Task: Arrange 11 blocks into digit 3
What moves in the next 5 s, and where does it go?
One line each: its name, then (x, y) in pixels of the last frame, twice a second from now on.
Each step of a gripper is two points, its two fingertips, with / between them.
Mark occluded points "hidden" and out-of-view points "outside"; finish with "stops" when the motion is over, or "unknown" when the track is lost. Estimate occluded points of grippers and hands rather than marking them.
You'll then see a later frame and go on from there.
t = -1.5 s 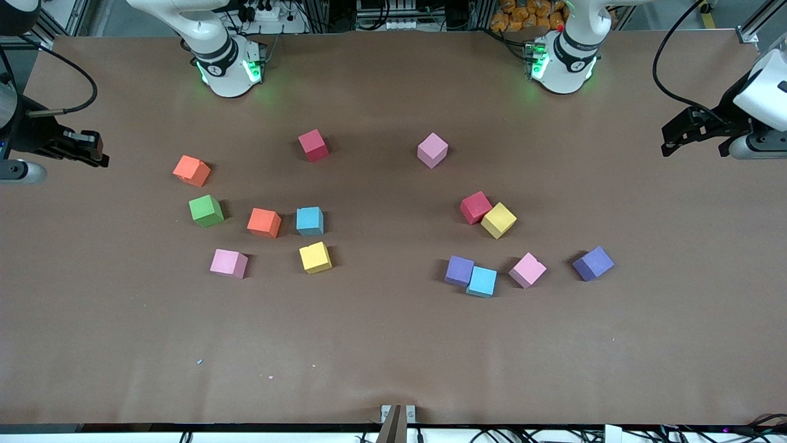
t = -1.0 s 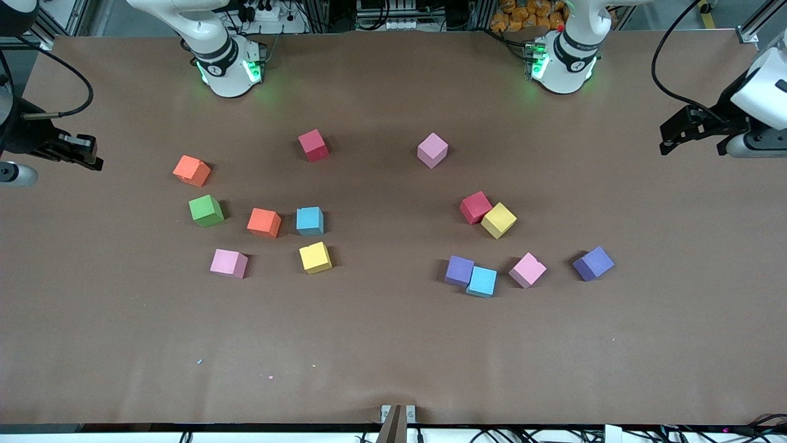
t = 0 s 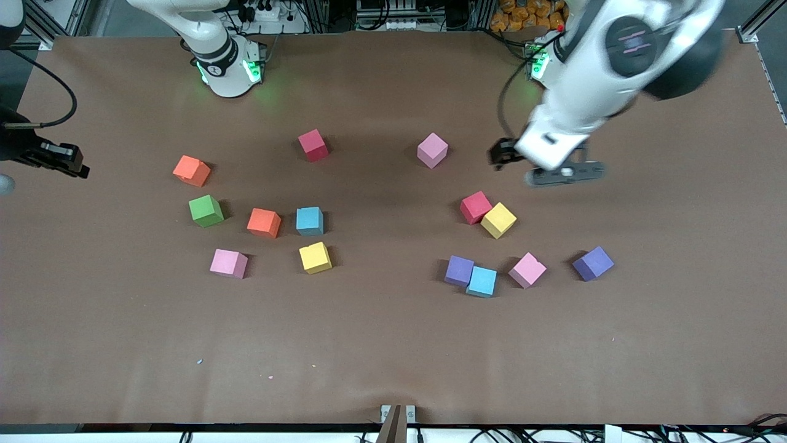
robot's left gripper: (498, 168)/(539, 163) (451, 160)/(485, 150) (438, 153)/(467, 139) (425, 153)/(452, 138) (418, 152)/(444, 137) (417, 150)/(442, 135) (417, 151)/(442, 137) (417, 151)/(442, 137) (418, 151)/(444, 137) (424, 152)/(444, 142) (418, 147)/(436, 141)
robot's right gripper: (78, 173)/(87, 173) (76, 175)/(85, 176) (75, 176)/(84, 177) (75, 177)/(84, 178) (75, 177)/(84, 178) (76, 177)/(85, 178) (77, 178)/(86, 179) (80, 180)/(88, 181) (69, 178)/(98, 181) (82, 188)/(126, 192) (154, 222)/(194, 222)

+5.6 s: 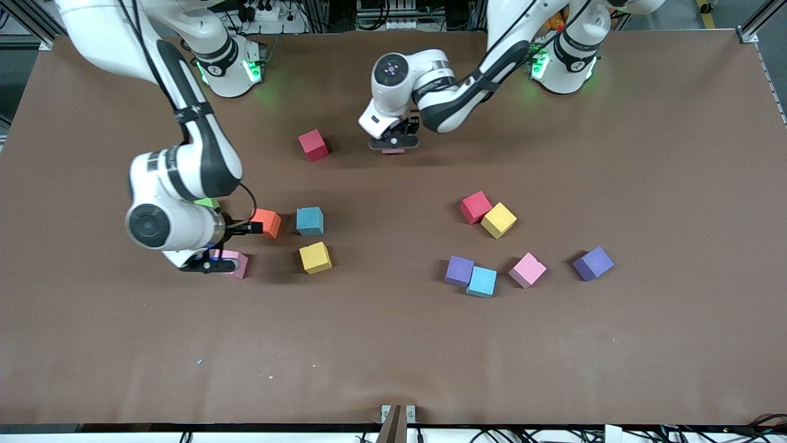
orange cube: (264, 223) (264, 223) (264, 223) (265, 225) (265, 230) (270, 221) (297, 191) (324, 161) (342, 144) (356, 132) (365, 128)
robot's left gripper: (383, 137)/(402, 136) (379, 131)/(397, 131) (379, 132)/(398, 133) (380, 137)/(399, 136) (381, 138)/(410, 136) (377, 143)/(409, 137) (439, 196)/(470, 179) (464, 212)/(493, 193) (467, 213)/(494, 196) (467, 214)/(493, 197) (472, 214)/(488, 202)
robot's right gripper: (222, 228)/(256, 228) (232, 220)/(265, 222) (244, 221)/(275, 223) (255, 221)/(275, 222) (253, 228)/(272, 221) (246, 235)/(262, 221) (254, 239)/(264, 219) (319, 178)/(318, 156) (364, 141)/(357, 122) (360, 140)/(355, 123) (363, 134)/(360, 117)

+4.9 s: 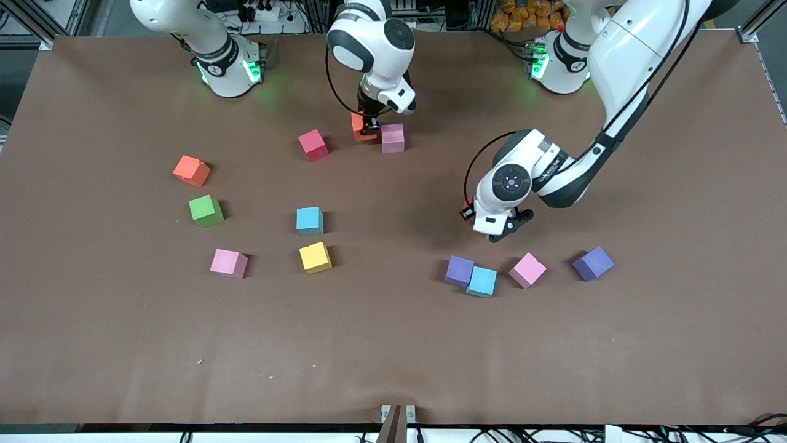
orange cube: (365, 127) (364, 131) (366, 137) (369, 140) stops
red cube: (477, 208) (483, 216) (481, 207) (474, 198) (470, 189) (459, 180) (441, 167) (427, 152) (423, 147) (420, 141) (418, 137)
robot's left gripper: (470, 213)/(488, 201) (479, 221)/(492, 206) (477, 217)/(484, 197) (473, 207)/(475, 188) (471, 197)/(469, 178) (460, 189)/(458, 170) (442, 175)/(438, 157) (427, 161)/(425, 143) (423, 151)/(421, 134) (420, 147)/(418, 130) (418, 146)/(416, 129)
robot's right gripper: (364, 133)/(360, 116) (363, 137)/(360, 121) (365, 143)/(361, 127) (369, 147)/(365, 131) (373, 154)/(367, 129) (363, 148)/(360, 121) (324, 138)/(339, 114) (298, 145)/(323, 128) (299, 155)/(325, 141) (301, 154)/(325, 141) (312, 152)/(329, 143)

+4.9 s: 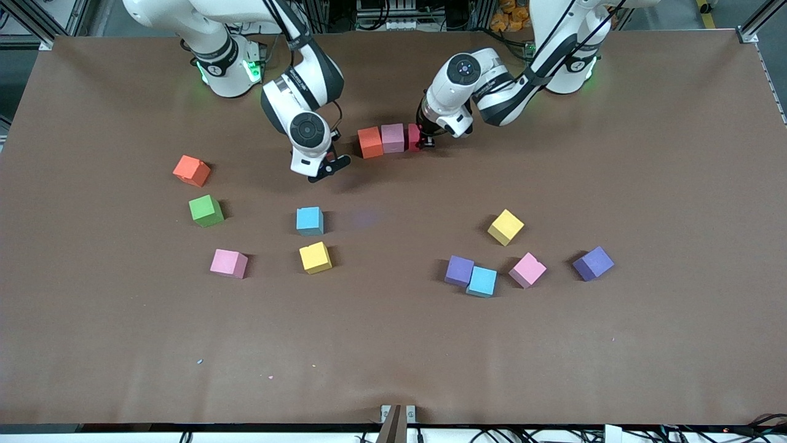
red cube: (320, 149) (317, 155) (317, 162) (333, 168) (350, 174) (359, 179) (361, 180) (363, 175) (365, 169) (367, 165) (368, 162)
robot's left gripper: (418, 146)/(417, 129) (415, 147)/(414, 130) (415, 147)/(413, 130) (413, 148)/(411, 131) (410, 149)/(409, 132) (410, 149)/(408, 132) (408, 150)/(407, 123) (406, 152)/(404, 125) (410, 150)/(408, 122) (413, 152)/(414, 125) (434, 183)/(437, 155)
robot's right gripper: (309, 151)/(325, 142) (306, 162)/(324, 154) (305, 169)/(325, 160) (312, 179)/(333, 172) (340, 176)/(361, 173) (350, 178)/(370, 177) (356, 177)/(375, 176) (357, 173)/(376, 172) (357, 167)/(376, 166) (358, 165)/(377, 164) (360, 161)/(379, 160)

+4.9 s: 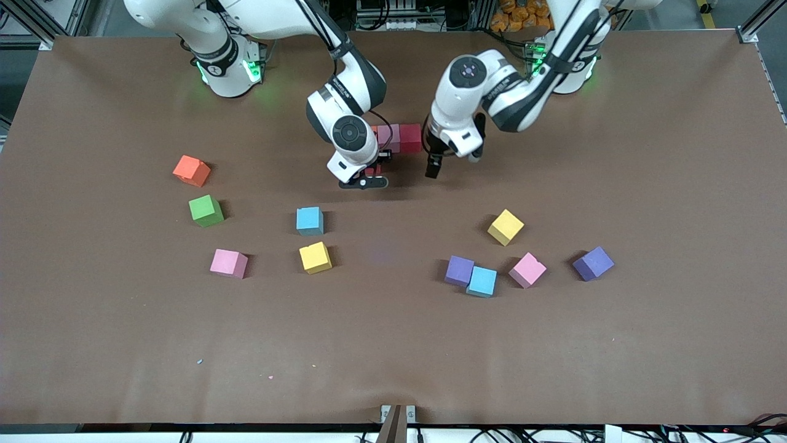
light blue cube: (310, 220) (310, 220) (310, 220) (310, 220) (310, 220) (310, 220) (310, 220) (310, 220) (310, 220) (310, 219) (339, 203)
robot's left gripper: (428, 176)/(432, 148) (445, 203)/(449, 173) (454, 230)/(461, 199) (464, 256)/(472, 224) (470, 264)/(479, 233) (468, 272)/(478, 241) (465, 283)/(473, 251) (461, 287)/(469, 255) (460, 285)/(469, 254) (461, 279)/(466, 261) (469, 290)/(473, 271)
robot's right gripper: (360, 162)/(379, 161) (360, 161)/(379, 160) (360, 161)/(379, 160) (357, 161)/(376, 160) (349, 161)/(375, 160) (343, 159)/(374, 158) (321, 188)/(353, 185) (296, 218)/(328, 212) (288, 230)/(319, 223) (303, 226)/(321, 223) (332, 208)/(349, 206)

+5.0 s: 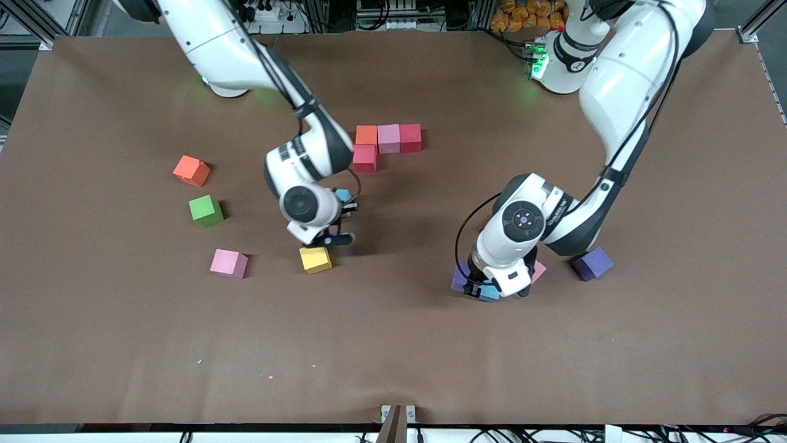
light blue cube: (338, 204) (360, 187) hidden hidden hidden hidden hidden (363, 180) stops
purple cube: (465, 278) (476, 273) (478, 264) (484, 258) (487, 258) (489, 257) (491, 256) (475, 247) (452, 227) (426, 203) (412, 195)
robot's left gripper: (468, 289)/(473, 271) (480, 284)/(484, 264) (482, 278)/(486, 257) (491, 271)/(494, 250) (500, 271)/(502, 249) (498, 270)/(501, 249) (498, 270)/(501, 249) (487, 264)/(491, 243) (450, 240)/(453, 219) (430, 216)/(432, 196) (413, 207)/(414, 187)
robot's right gripper: (330, 210)/(348, 208) (354, 193)/(372, 190) (357, 189)/(374, 186) (354, 189)/(371, 186) (355, 187)/(372, 185) (353, 187)/(374, 184) (345, 188)/(377, 183) (323, 215)/(356, 205) (310, 247)/(341, 230) (309, 263)/(339, 247) (302, 269)/(332, 253)

